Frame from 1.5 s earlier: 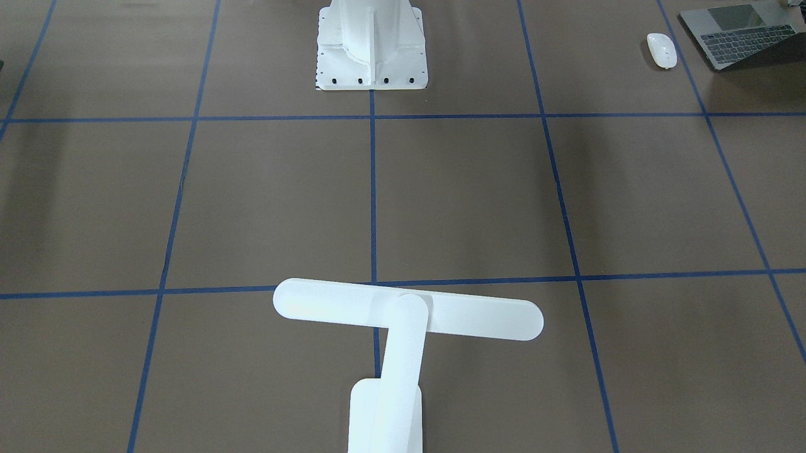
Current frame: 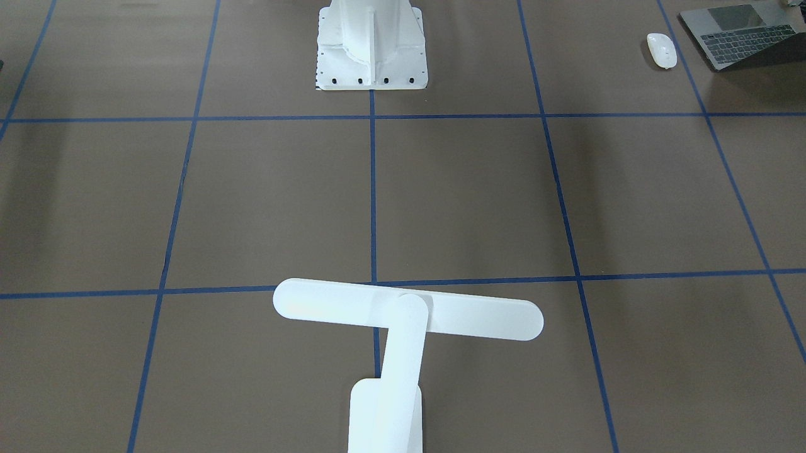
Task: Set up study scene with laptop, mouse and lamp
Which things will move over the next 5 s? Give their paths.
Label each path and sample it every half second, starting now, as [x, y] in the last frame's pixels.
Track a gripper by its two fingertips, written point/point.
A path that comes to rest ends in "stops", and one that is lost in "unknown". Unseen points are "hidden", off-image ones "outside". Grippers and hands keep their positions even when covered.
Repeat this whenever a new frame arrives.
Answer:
grey laptop: [751, 37] [751, 37] [751, 37] [751, 37] [751, 37] [751, 37] [751, 37] [752, 38] [755, 40] [759, 42] [770, 43]

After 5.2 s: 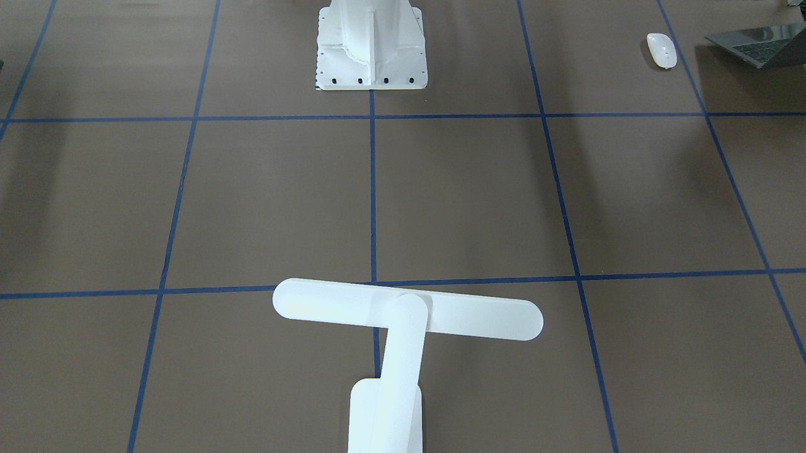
grey laptop: [777, 43] [775, 67] [774, 92] [721, 96] [651, 94] [582, 111] [518, 128] [507, 139] [496, 149] [485, 170] [495, 188]
robot's left gripper: outside outside outside outside [687, 69]/[687, 72] [575, 82]/[574, 85] [529, 114]/[529, 117] [519, 121]/[519, 124] [509, 149]/[509, 151] [499, 185]/[499, 188] [508, 208]/[507, 211]

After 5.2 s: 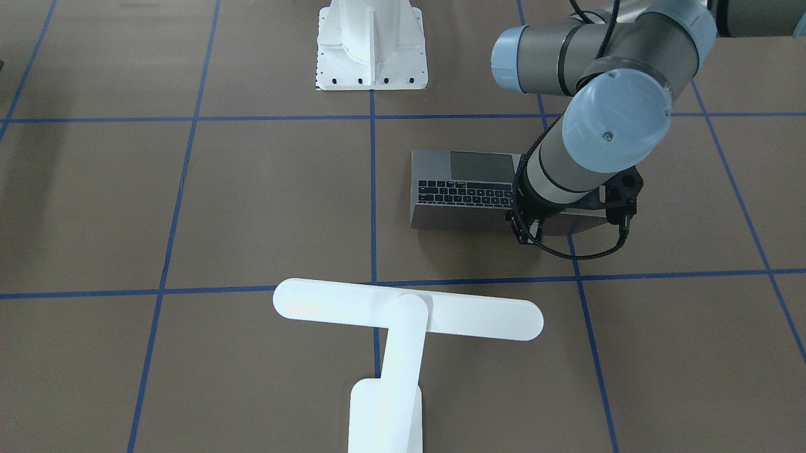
grey laptop: [500, 195] [502, 198] [497, 201] [491, 203] [488, 206] stops
robot's left gripper: [512, 215]/[512, 217] [519, 221]/[519, 224] [519, 227]/[520, 230] [519, 228]/[520, 230] [518, 229]/[519, 232] [516, 232]/[516, 235] [516, 231]/[517, 241] [514, 207]/[523, 259] [523, 194]/[528, 247] [572, 189]/[566, 239] [611, 185]/[582, 222]

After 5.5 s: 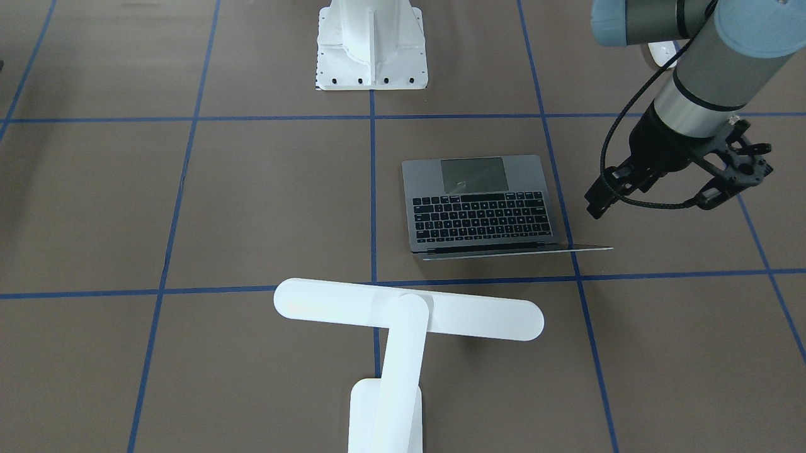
robot's left gripper: [638, 190]/[594, 214] [647, 176]/[601, 196] [659, 159]/[610, 171] [663, 142]/[613, 150] stops

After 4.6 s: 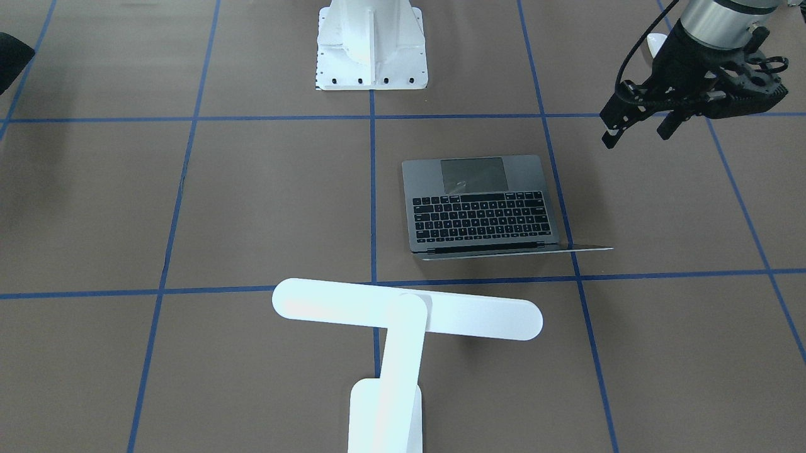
black mouse pad: [2, 63] [7, 63] [22, 71] [70, 84] [127, 100] [175, 132] [207, 152] [238, 171] [268, 189] [286, 194] [301, 196]
robot's left gripper: [660, 137]/[609, 145] [662, 138]/[611, 146] [680, 137]/[628, 142] [707, 131]/[656, 132] [716, 128]/[667, 129] [717, 130]/[668, 131] [718, 131]/[669, 133] [718, 134]/[669, 135] [718, 148]/[671, 149] stops
robot's right gripper: outside outside outside [42, 76]/[41, 76] [119, 101]/[119, 101] [171, 137]/[171, 137] [206, 160]/[205, 160] [247, 189]/[246, 189] [269, 208]/[269, 208] [294, 218]/[294, 218] [313, 219]/[312, 219]

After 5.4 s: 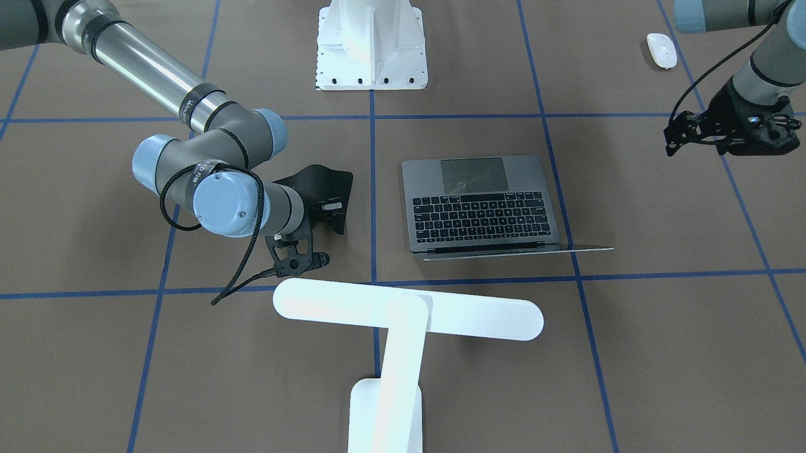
black mouse pad: [311, 198] [319, 197] [324, 196] [326, 197] [327, 198] [324, 204] stops
robot's left gripper: [717, 152]/[670, 152] [718, 152]/[670, 152] [717, 152]/[670, 153] [718, 154]/[671, 155] [718, 154]/[671, 156] [719, 155]/[672, 157] [719, 161]/[673, 162] [722, 164]/[676, 165] [737, 143]/[694, 144] [749, 110]/[712, 114] [741, 80]/[707, 84]
robot's right gripper: [327, 217]/[327, 218] [337, 215]/[337, 215] [342, 219]/[342, 219] [347, 222]/[346, 222] [354, 220]/[346, 223] [367, 220]/[330, 232] [376, 231]/[333, 244] [377, 240]/[331, 253] [333, 234]/[283, 239] [286, 221]/[236, 222] [278, 217]/[229, 218]

